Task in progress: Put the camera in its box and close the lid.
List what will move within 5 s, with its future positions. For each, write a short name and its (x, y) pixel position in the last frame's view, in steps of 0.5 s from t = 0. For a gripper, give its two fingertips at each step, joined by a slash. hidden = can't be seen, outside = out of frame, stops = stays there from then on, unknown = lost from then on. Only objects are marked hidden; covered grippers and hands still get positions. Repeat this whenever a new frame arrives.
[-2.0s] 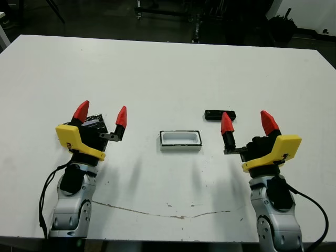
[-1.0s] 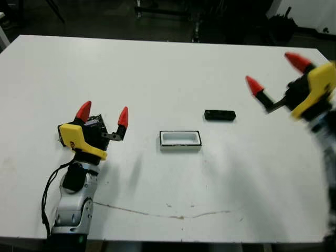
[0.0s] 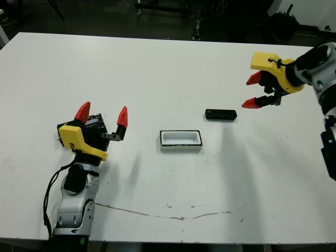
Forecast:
small black camera: (220, 115) (220, 115) (220, 115) (220, 115) (220, 115) (220, 115) (224, 116) (226, 116) (209, 110) (180, 120) (176, 124)
left gripper: (89, 102)/(125, 107) (87, 103)/(124, 108) (85, 104)/(122, 108) (83, 106)/(120, 109) (84, 107)/(121, 111) (85, 108)/(121, 111) (85, 107)/(121, 110) (86, 107)/(123, 109) (91, 108)/(127, 110) (92, 108)/(128, 110) (93, 106)/(129, 109)
right gripper: (242, 106)/(246, 84) (230, 113)/(236, 86) (222, 117)/(228, 91) (215, 122)/(221, 96) (212, 120)/(221, 100) (213, 118)/(220, 107) (218, 119)/(223, 111) (221, 119)/(225, 110) (205, 113)/(208, 104) (176, 124)/(177, 114) (173, 129)/(173, 119)

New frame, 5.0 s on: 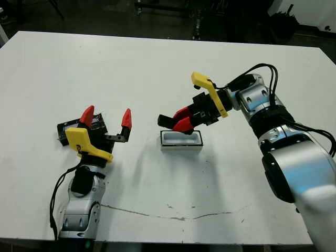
small black camera: (176, 124) (177, 126) (179, 131) (180, 135) (182, 135) (182, 136) stops
left gripper: (93, 106)/(129, 109) (93, 107)/(129, 109) (92, 107)/(128, 110) (92, 107)/(127, 110) (92, 107)/(128, 110) (93, 107)/(128, 110) (93, 107)/(129, 110) (94, 107)/(129, 110) (92, 101)/(128, 108) (84, 86)/(122, 101) (76, 71)/(116, 94)
right gripper: (173, 129)/(173, 119) (174, 131)/(174, 120) (175, 136)/(175, 125) (177, 140)/(177, 129) (179, 141)/(179, 130) (180, 142)/(179, 130) (184, 149)/(180, 131) (188, 150)/(182, 126) (201, 137)/(199, 113) (226, 117)/(231, 101) (250, 96)/(264, 89)

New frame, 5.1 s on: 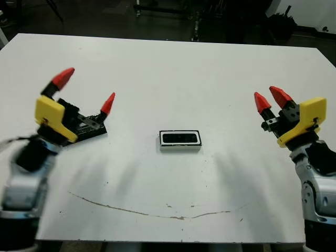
left gripper: (74, 68)/(114, 93) (72, 55)/(95, 89) (82, 71)/(95, 101) (89, 87)/(98, 118) (91, 98)/(96, 132) (87, 106)/(89, 140) (82, 113)/(84, 146) (80, 118)/(83, 148) (79, 118)/(84, 144) (83, 121)/(87, 138) (88, 124)/(88, 133)
right gripper: (255, 92)/(270, 87) (260, 93)/(264, 90) stops

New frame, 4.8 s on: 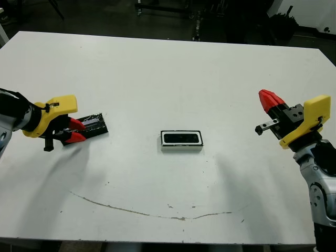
black box lid: (82, 130) (82, 130) (82, 130) (82, 130) (81, 130) (79, 129) (77, 127) (76, 124) stops
left gripper: (85, 128)/(86, 139) (92, 117)/(92, 123) (92, 99)/(93, 106) (86, 98)/(88, 114) (83, 101)/(86, 128) (81, 98)/(83, 130) (76, 95)/(80, 127) (69, 93)/(78, 123) (70, 95)/(79, 124) (71, 97)/(79, 125) (74, 101)/(80, 129)
right gripper: (259, 91)/(262, 90) (259, 92)/(261, 90) (258, 92)/(260, 90) (257, 94)/(260, 92) (258, 95)/(260, 93) (258, 96)/(260, 94) (258, 97)/(260, 95) (257, 97)/(260, 95) (256, 98)/(259, 96) (256, 99)/(258, 97) (255, 101)/(258, 99)

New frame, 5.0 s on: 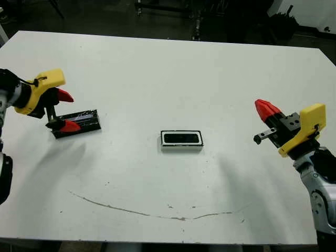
black box lid: (76, 124) (76, 124) (76, 124) (76, 124) (77, 128) (80, 132) (90, 129) (125, 112) (148, 112) (153, 121) (155, 127)
left gripper: (74, 101)/(80, 129) (78, 107)/(82, 134) (80, 113)/(84, 139) (79, 115)/(83, 141) (81, 117)/(87, 144) (83, 120)/(90, 139) (94, 118)/(101, 137) (130, 99)/(134, 122) (154, 98)/(157, 123) (160, 109)/(162, 133) (161, 115)/(164, 138)
right gripper: (255, 101)/(258, 99) (256, 102)/(258, 100) (257, 103)/(259, 101) (257, 103)/(259, 101) (257, 103)/(260, 101) (257, 102)/(260, 100) (256, 103)/(259, 101) (250, 106)/(252, 103) (244, 108)/(247, 105) stops

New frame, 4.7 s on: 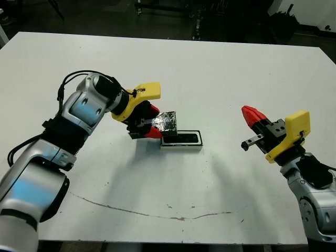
black box lid: (153, 125) (156, 128) (159, 132) (162, 135) (165, 135) (168, 136) (171, 137) (176, 137) (182, 137) (186, 139) (183, 140)
left gripper: (160, 112)/(162, 137) (162, 116)/(165, 139) (164, 120)/(168, 142) (166, 124)/(172, 145) (170, 124)/(175, 146) (173, 125)/(178, 147) (176, 125)/(182, 148) (182, 126)/(188, 149) (187, 126)/(193, 149) (192, 128)/(197, 151) (209, 131)/(210, 158)
right gripper: (242, 108)/(245, 106) (242, 107)/(245, 105) (242, 107)/(245, 105) (243, 107)/(245, 105) (243, 107)/(246, 104) (244, 106)/(247, 104) (245, 106)/(248, 103) (247, 104)/(250, 102) (250, 103)/(253, 101) stops

